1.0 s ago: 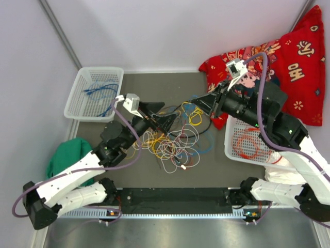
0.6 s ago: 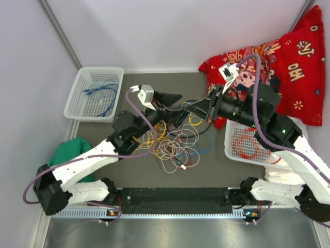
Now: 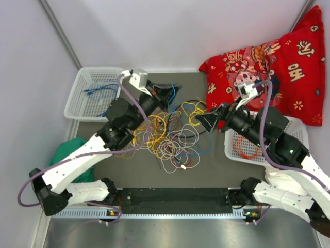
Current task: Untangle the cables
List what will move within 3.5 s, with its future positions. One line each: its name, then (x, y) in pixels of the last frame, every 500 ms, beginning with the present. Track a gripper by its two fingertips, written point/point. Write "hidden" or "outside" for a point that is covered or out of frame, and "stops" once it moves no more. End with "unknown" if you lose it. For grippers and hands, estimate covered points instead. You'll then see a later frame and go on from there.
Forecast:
thin blue cable: (175, 104) (169, 87) (145, 73) (98, 96) (95, 101) stops
robot's left gripper: (181, 85)/(181, 85) (179, 65)/(179, 65) (138, 62)/(138, 62) (94, 76)/(94, 76) (88, 83)/(100, 71) (144, 106)/(160, 100) (140, 136)/(155, 132) (137, 140)/(153, 136)
robot's right gripper: (195, 114)/(209, 108) (175, 126)/(187, 120) (187, 118)/(201, 115) (194, 120)/(210, 116) (194, 120)/(211, 115) (193, 131)/(210, 126) (196, 141)/(212, 138) (193, 132)/(210, 131)

